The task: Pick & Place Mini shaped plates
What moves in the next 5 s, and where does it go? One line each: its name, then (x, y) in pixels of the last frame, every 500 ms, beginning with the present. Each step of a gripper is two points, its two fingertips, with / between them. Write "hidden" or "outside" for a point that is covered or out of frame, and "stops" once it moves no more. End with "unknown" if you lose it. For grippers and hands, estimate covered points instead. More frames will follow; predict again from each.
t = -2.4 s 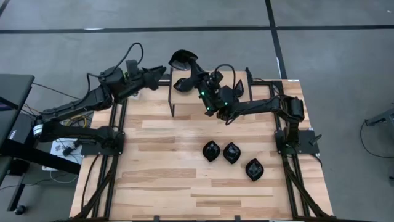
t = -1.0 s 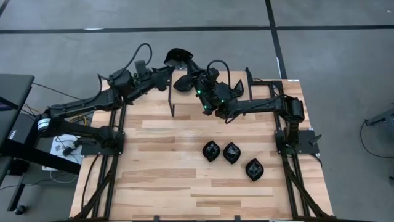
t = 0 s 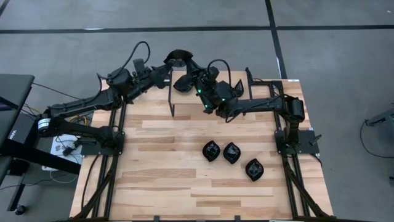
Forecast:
black leaf-shaped mini plate: (178, 59) (178, 61) (173, 56) (178, 65) (183, 66) (186, 68) (186, 74) (186, 80) (182, 81) (185, 84) (186, 82)
robot's left gripper: (173, 64)/(173, 64) (173, 64)/(173, 64) (168, 58)/(168, 58) (172, 71)/(172, 71) (185, 80)/(185, 80) (179, 75)/(179, 75) (181, 84)/(181, 84) (181, 85)/(181, 85) (177, 87)/(177, 87) (180, 90)/(180, 89) (181, 89)/(181, 89)
robot's right gripper: (188, 59)/(188, 59) (180, 66)/(183, 64) (189, 77)/(196, 75) (229, 71)/(235, 69) (245, 83)/(250, 80) (252, 93)/(256, 89) (266, 98)/(268, 94) (268, 100)/(270, 96) stops

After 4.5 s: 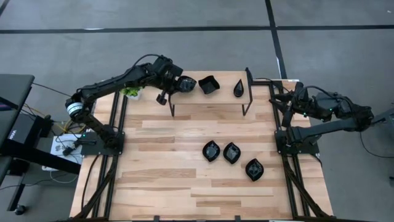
robot's left gripper: (180, 90)/(180, 89) (181, 89)/(181, 89) (180, 89)/(180, 89) (178, 91)/(179, 89) (178, 90)/(180, 86) (191, 114)/(194, 111) (198, 132)/(201, 131) (207, 140)/(210, 140) (209, 143)/(212, 142) (213, 153)/(217, 152) (205, 165)/(208, 162)
robot's right gripper: (268, 100)/(270, 96) (267, 101)/(269, 97) (267, 101)/(269, 97) (267, 101)/(269, 97) (267, 101)/(269, 97) (268, 103)/(269, 98) (279, 111)/(279, 107) (267, 126)/(266, 123) (259, 137)/(257, 133) stops

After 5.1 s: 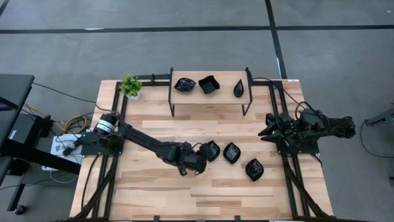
black leaf-shaped mini plate: (211, 151) (211, 151) (211, 151) (211, 151) (211, 151) (211, 151) (211, 151) (212, 144) (193, 108) (182, 80) (183, 78)
robot's left gripper: (203, 162)/(206, 160) (203, 165)/(206, 162) (204, 157)/(206, 155) (205, 158)/(207, 155) (204, 156)/(206, 153) (205, 157)/(207, 155) (206, 155)/(206, 155) (208, 151)/(208, 151) (179, 101)/(180, 101) (175, 80)/(175, 80) (181, 77)/(181, 77)

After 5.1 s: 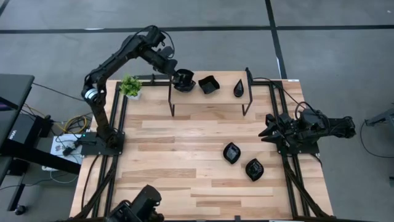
robot's left gripper: (178, 77)/(178, 77) (177, 81)/(177, 81) (179, 79)/(179, 79) (181, 80)/(181, 80) (179, 79)/(180, 79) (179, 73)/(181, 75) (193, 95)/(194, 98) (204, 127)/(206, 130) (205, 142)/(206, 145) (201, 143)/(203, 146) (192, 141)/(193, 144)
robot's right gripper: (261, 139)/(258, 135) (260, 138)/(258, 134) (260, 138)/(258, 134) (260, 138)/(258, 134) (260, 138)/(258, 134) (260, 138)/(258, 134) (260, 138)/(258, 134) (260, 138)/(258, 135) (259, 136)/(257, 133) (250, 150)/(250, 148) (242, 153)/(244, 151)

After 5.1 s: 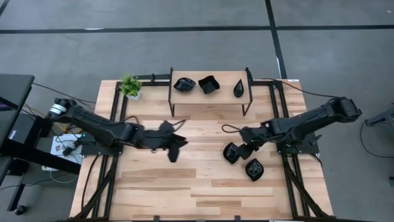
black leaf-shaped mini plate: (231, 153) (231, 153) (231, 153) (231, 153) (230, 153) (223, 146) (209, 129) (198, 124) (188, 126) stops
robot's left gripper: (187, 140)/(189, 143) (169, 138)/(171, 141) (169, 138)/(170, 141) (169, 138)/(170, 140) (169, 138)/(170, 140) (169, 138)/(170, 140) (174, 142)/(176, 144) (178, 135)/(180, 138) (179, 130)/(182, 135) (179, 126)/(181, 129) (180, 124)/(181, 125)
robot's right gripper: (240, 153)/(243, 151) (236, 152)/(238, 150) (235, 151)/(238, 149) (235, 152)/(237, 151) (236, 150)/(236, 150) (230, 146)/(230, 146) (218, 121)/(218, 121) (205, 118)/(205, 118) (194, 120)/(194, 120) stops

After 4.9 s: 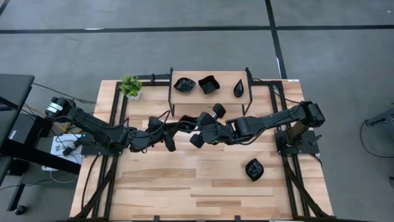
black leaf-shaped mini plate: (187, 124) (187, 125) (186, 126) (183, 117) (184, 97) (197, 75) (191, 63) (193, 65) (196, 67) (195, 66) (192, 62)
robot's left gripper: (180, 123)/(181, 126) (180, 124)/(180, 124) (181, 124)/(181, 124) (179, 118)/(179, 118) (181, 100)/(181, 100) (193, 80)/(193, 80) (188, 69)/(188, 69) (195, 73)/(195, 73) (195, 74)/(195, 74) (194, 72)/(194, 72) (191, 70)/(191, 70)
robot's right gripper: (195, 118)/(195, 118) (193, 120)/(193, 119) (191, 125)/(194, 118) (226, 119)/(229, 113) (240, 132)/(243, 128) (254, 129)/(255, 125) (258, 133)/(259, 128) stops

